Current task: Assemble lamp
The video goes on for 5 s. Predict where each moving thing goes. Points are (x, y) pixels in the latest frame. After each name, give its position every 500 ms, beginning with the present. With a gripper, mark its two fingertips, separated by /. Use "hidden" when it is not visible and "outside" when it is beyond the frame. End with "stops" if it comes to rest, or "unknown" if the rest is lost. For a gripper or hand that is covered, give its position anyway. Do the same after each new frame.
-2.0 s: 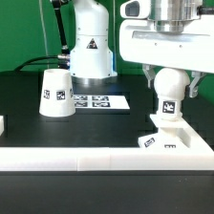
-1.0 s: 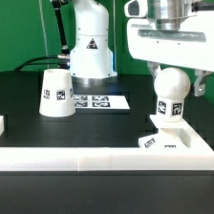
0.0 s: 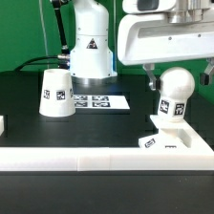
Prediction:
white lamp bulb: (175, 93) (172, 94) (172, 94) (172, 94) (171, 94) (171, 94) (170, 95) (171, 95) (172, 94) (168, 93) (169, 94)
gripper: (160, 89)/(201, 84) (163, 90)/(197, 83) (172, 92)/(186, 84) (181, 93)/(178, 85) (182, 96)/(168, 88) (180, 95)/(167, 88) (170, 95)/(172, 89) (161, 94)/(182, 90) (157, 93)/(186, 90) (149, 90)/(185, 91) (154, 90)/(187, 94)

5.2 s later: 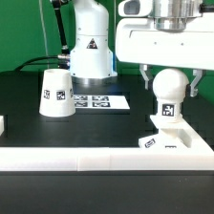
gripper: (155, 90)/(187, 94) (161, 89)/(185, 95) (169, 87)/(182, 96) (166, 86)/(192, 94) (160, 89)/(198, 92) (152, 92)/(193, 89) (153, 95)/(188, 88) (160, 97)/(182, 88) (171, 98)/(173, 88) (176, 98)/(165, 88) (175, 98)/(166, 90)

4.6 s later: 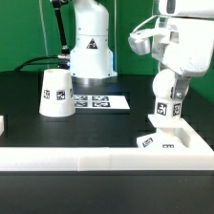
white lamp bulb: (170, 94) (169, 94) (169, 95) (169, 95) (168, 93) (163, 92) stops
white lamp base: (165, 138) (165, 138) (165, 138) (165, 138) (160, 136) (157, 135) stops
gripper: (177, 98)/(165, 89) (175, 98)/(166, 90) (168, 97)/(170, 90) (159, 95)/(180, 92) (153, 92)/(183, 91) (149, 93)/(186, 92) (146, 76)/(182, 76) (136, 71)/(171, 71) (118, 67)/(153, 68) (92, 68)/(125, 69) (90, 71)/(123, 72)

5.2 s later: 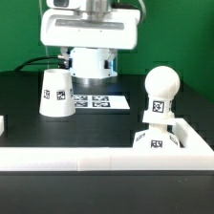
white lamp shade: (58, 93) (58, 93) (58, 93) (58, 93) (58, 93) (60, 90) (73, 76) (86, 61) (103, 49) (123, 39) (142, 28)
gripper: (75, 68)/(107, 69) (63, 64)/(94, 65) (55, 67)/(86, 68) (56, 70)/(86, 71) (55, 76)/(85, 77) (65, 80)/(75, 80) (70, 81)/(72, 81) (93, 60)/(95, 60) (114, 32)/(116, 32) (123, 31)/(125, 31) (162, 14)/(164, 14)

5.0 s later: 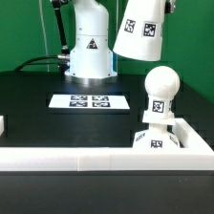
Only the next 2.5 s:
white lamp shade: (142, 28) (152, 38) (161, 48) (168, 60) (164, 78) (161, 96)
gripper: (162, 14)/(164, 14) (166, 13)/(168, 13) (190, 19)/(192, 19) (189, 43)/(191, 43) (187, 57)/(190, 57) (176, 60)/(198, 59)

